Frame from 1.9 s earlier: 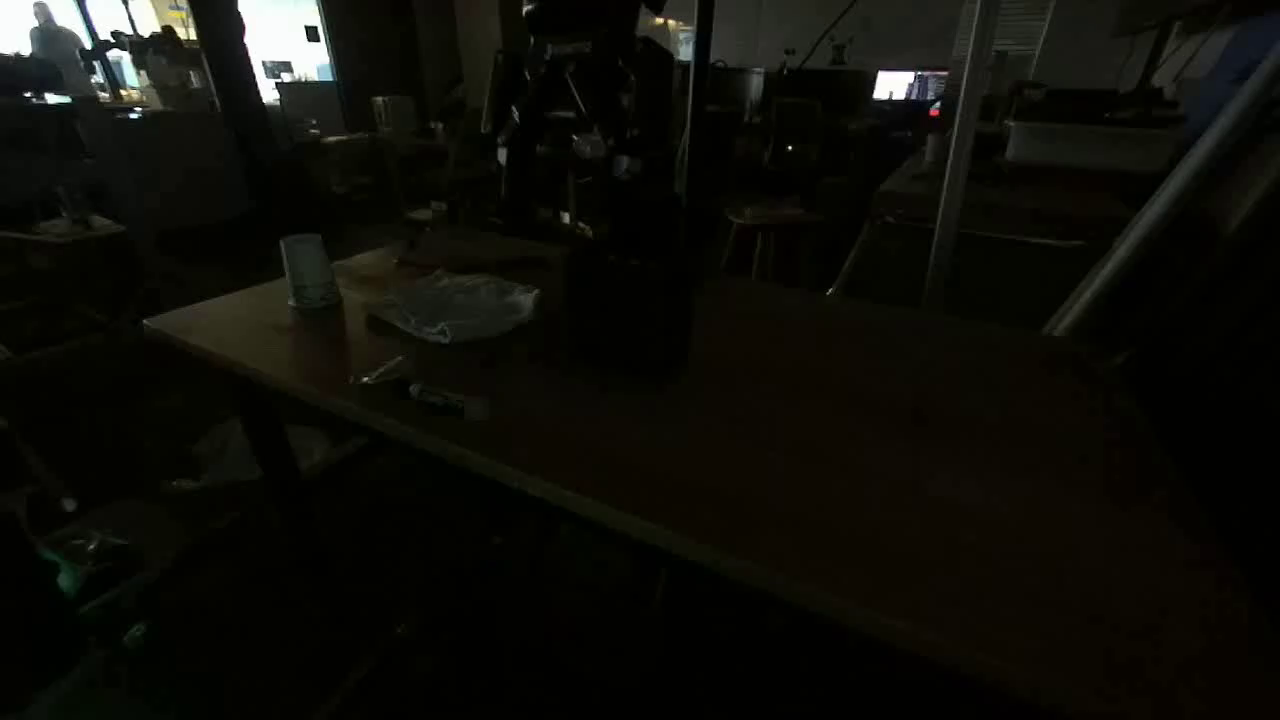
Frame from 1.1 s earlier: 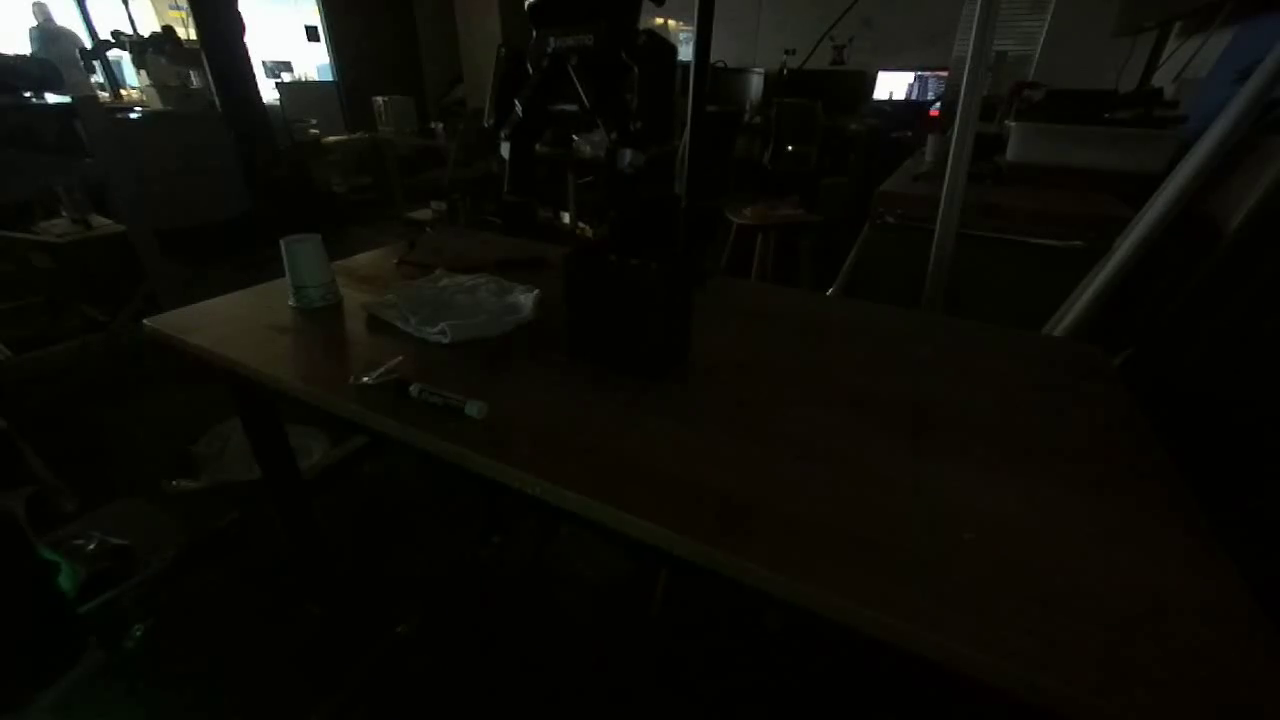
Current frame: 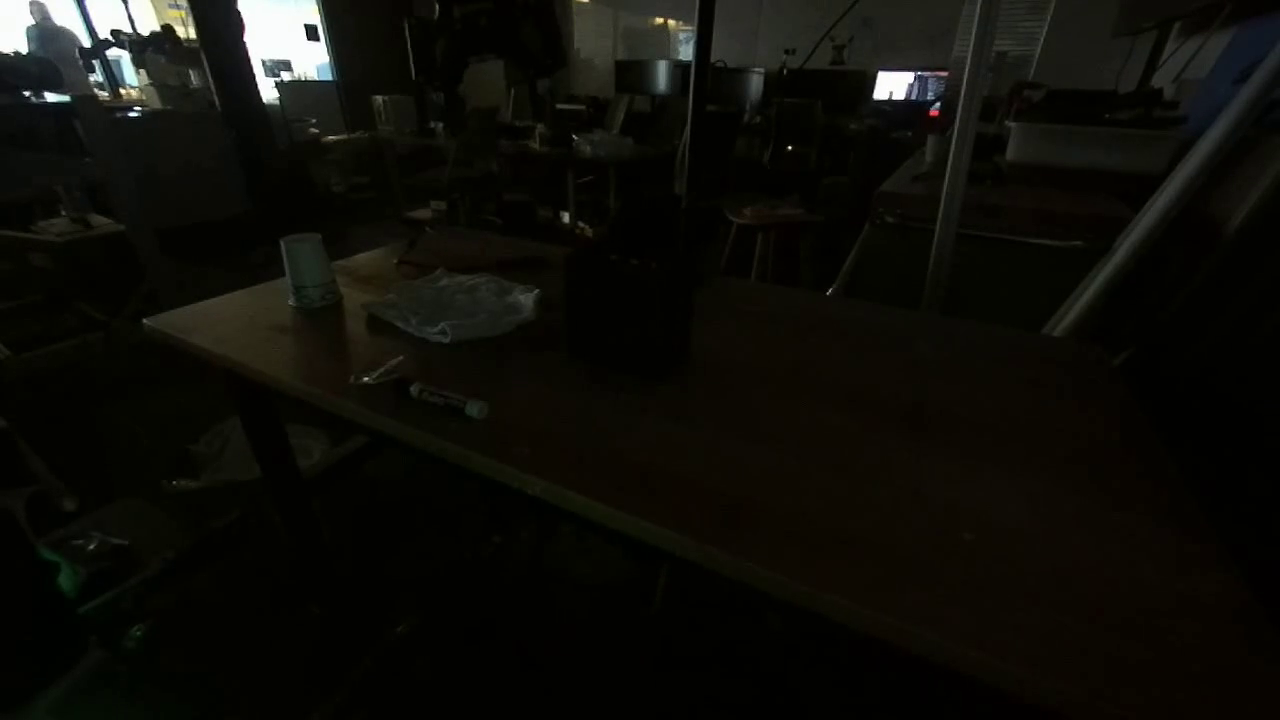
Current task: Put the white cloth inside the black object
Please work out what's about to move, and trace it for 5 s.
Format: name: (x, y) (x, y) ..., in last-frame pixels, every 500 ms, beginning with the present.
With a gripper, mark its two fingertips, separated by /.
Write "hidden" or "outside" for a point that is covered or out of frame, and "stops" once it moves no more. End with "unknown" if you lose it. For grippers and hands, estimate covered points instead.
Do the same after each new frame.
white cloth: (456, 306) (456, 306) (456, 306) (456, 306) (457, 306) (462, 301) (467, 294) (515, 243) (603, 223) (635, 229) (644, 241)
black robot gripper: (444, 140)/(540, 140) (426, 145)/(513, 145) (412, 206)/(494, 203) (420, 287)/(490, 283) (439, 304)/(466, 301) (448, 291)/(462, 289) (454, 273)/(468, 271) (498, 213)/(512, 211) (585, 188)/(599, 187) (614, 206)/(628, 206) (620, 236)/(634, 236)

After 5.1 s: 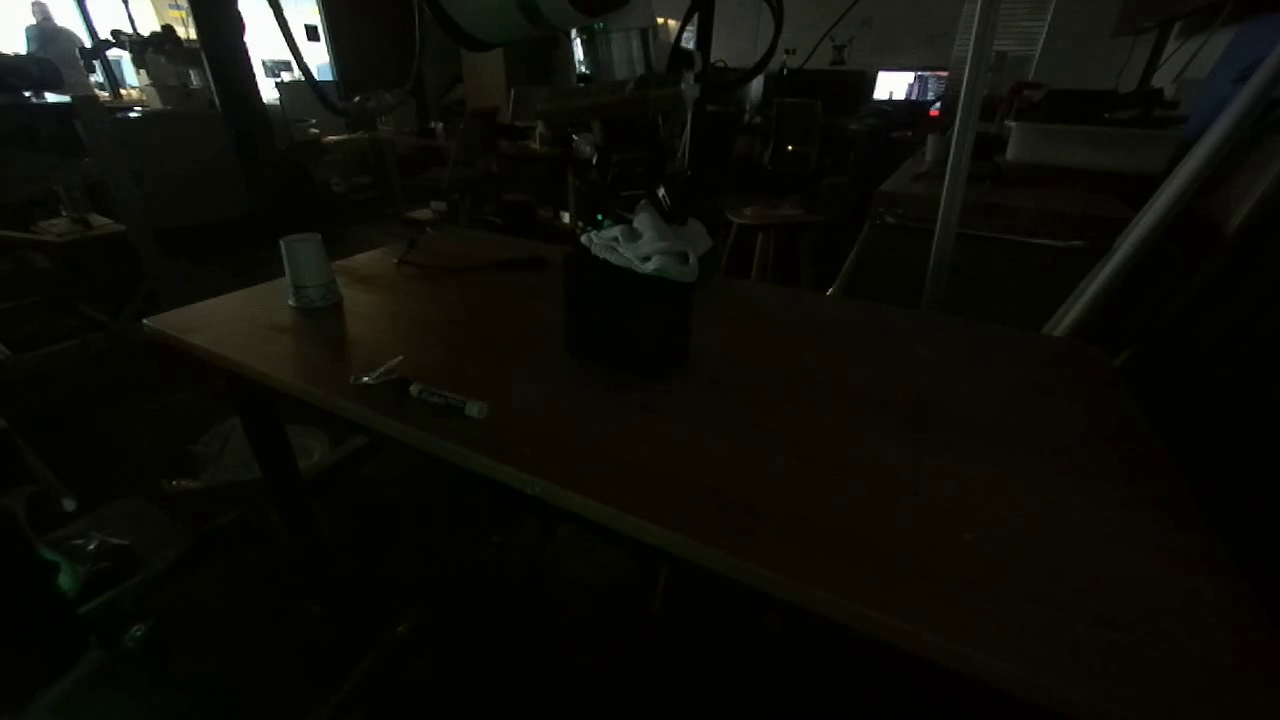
white cloth: (646, 244) (646, 256) (646, 256) (648, 256) (655, 252) (658, 251) (659, 250) (660, 250) (660, 253) (660, 257) (662, 272)
black robot gripper: (622, 244)/(636, 244) (624, 274)/(638, 274) (627, 274)/(641, 274) (629, 269)/(651, 269) (614, 247)/(691, 250) (620, 216)/(685, 219) (630, 184)/(672, 187) (642, 182)/(658, 182) (642, 215)/(658, 215) (638, 253)/(653, 253) (632, 297)/(646, 299)

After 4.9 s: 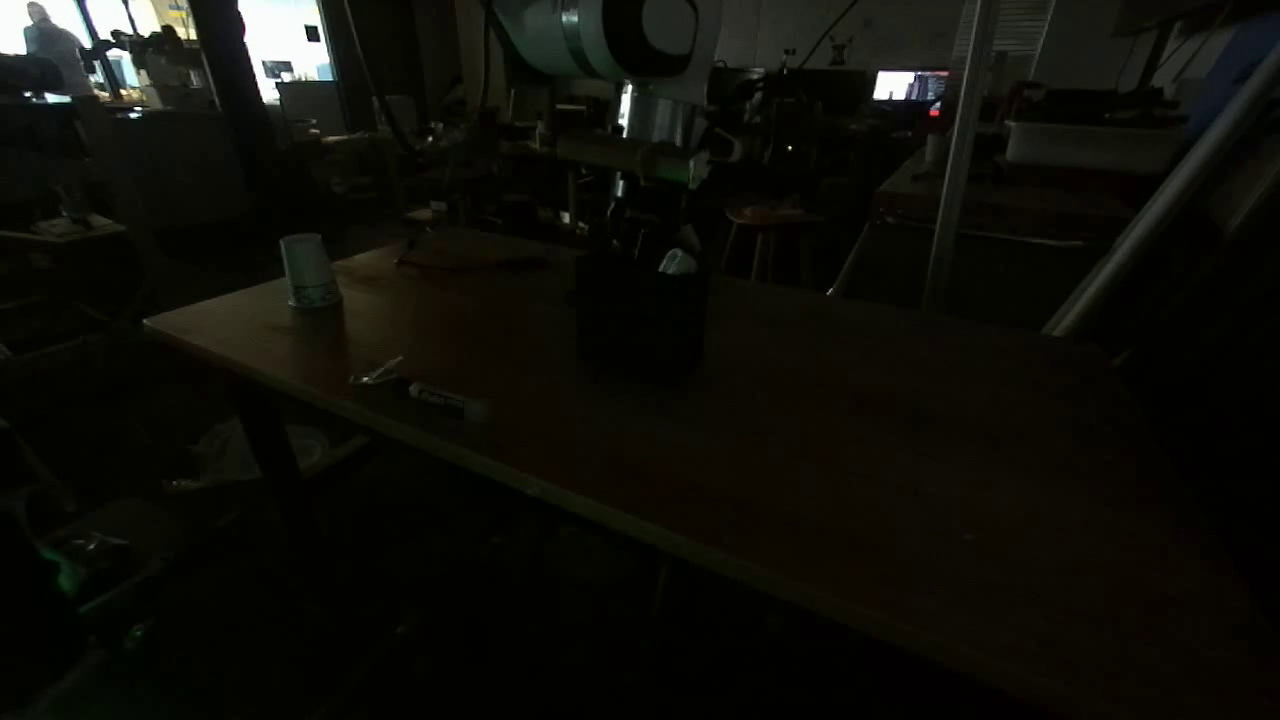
white cloth: (662, 272) (662, 273) (660, 262) (655, 247) (654, 242) (654, 243) (654, 244) (648, 253) stops
black robot gripper: (632, 296)/(646, 298) (631, 299)/(645, 302) (640, 262)/(654, 264) (654, 201)/(669, 201) (654, 187)/(670, 187) (649, 197)/(665, 197) (643, 207)/(659, 207) (626, 232)/(642, 232) (619, 243)/(635, 243) (620, 248)/(636, 248) (626, 259)/(641, 259)

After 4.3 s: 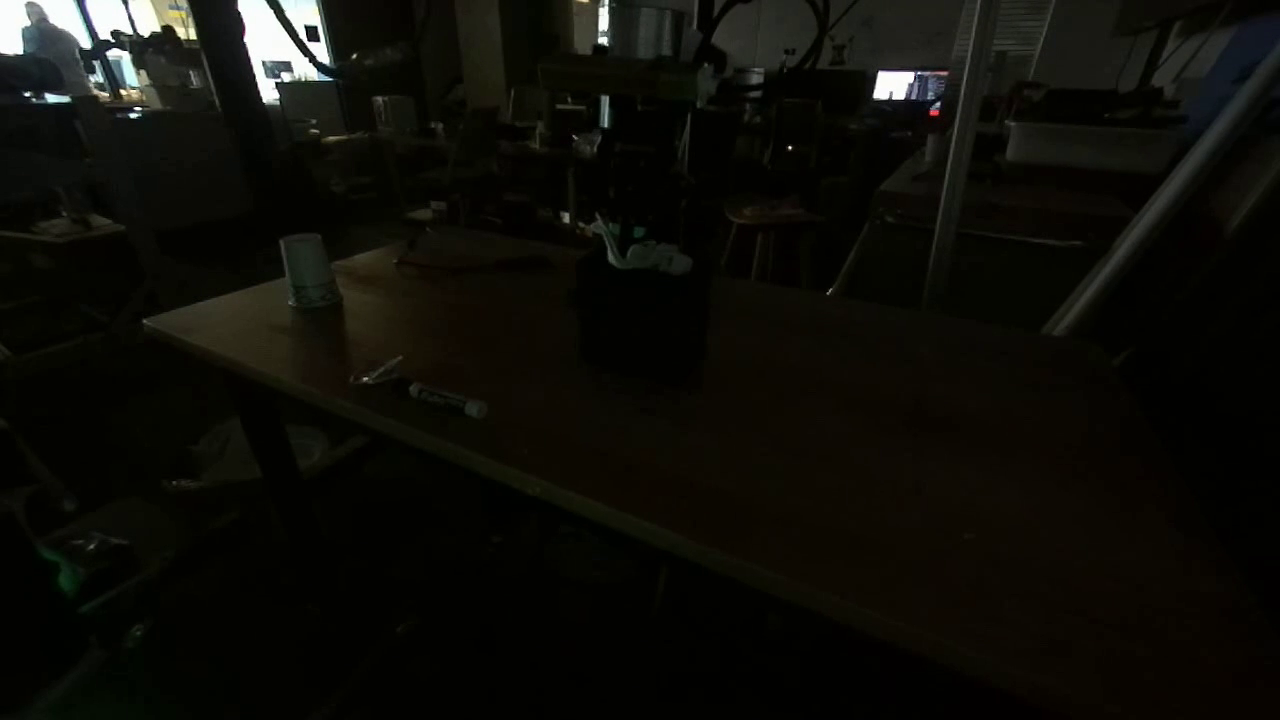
black robot gripper: (618, 244)/(634, 244) (624, 255)/(639, 255) (629, 267)/(644, 267) (634, 279)/(648, 279) (632, 296)/(646, 296) (630, 306)/(644, 306) (637, 282)/(652, 282) (646, 250)/(662, 250) (643, 223)/(659, 223) (645, 221)/(661, 221) (648, 240)/(664, 240)

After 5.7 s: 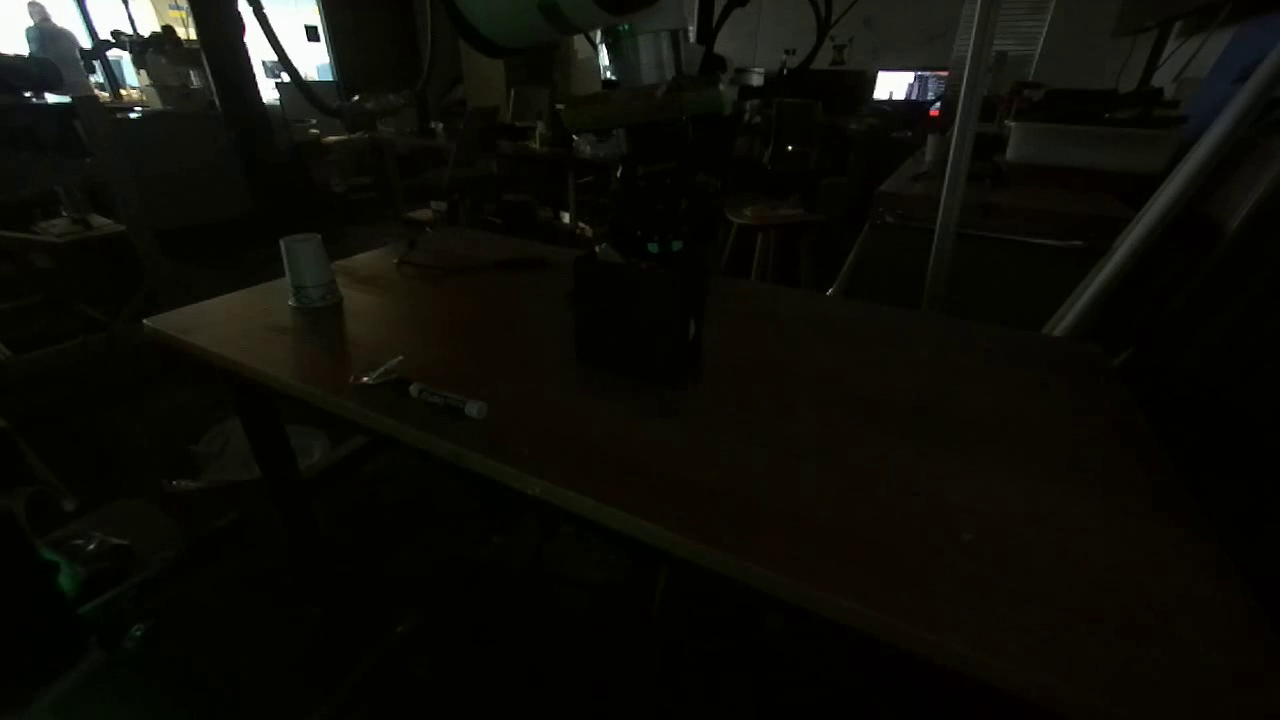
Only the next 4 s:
black robot gripper: (658, 264)/(674, 262) (651, 281)/(666, 279) (643, 303)/(657, 301) (631, 313)/(645, 313) (638, 314)/(652, 314) (640, 312)/(654, 312) (660, 280)/(674, 280) (683, 207)/(698, 205) (687, 165)/(703, 164)

